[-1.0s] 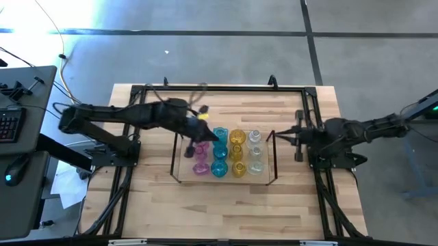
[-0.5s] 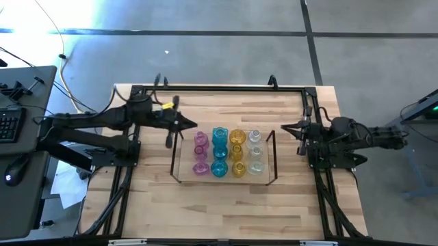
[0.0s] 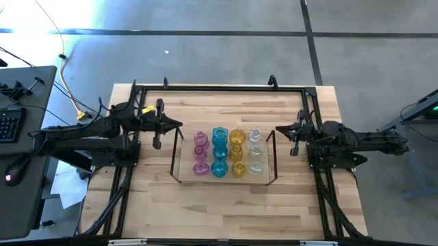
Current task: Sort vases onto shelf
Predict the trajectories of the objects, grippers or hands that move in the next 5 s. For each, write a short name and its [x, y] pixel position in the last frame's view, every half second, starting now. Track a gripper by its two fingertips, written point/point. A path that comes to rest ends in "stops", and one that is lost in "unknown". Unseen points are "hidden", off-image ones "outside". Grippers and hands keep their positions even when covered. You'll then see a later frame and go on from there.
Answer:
robot's left gripper: [183, 124]/[183, 124] [174, 125]/[174, 125] stops

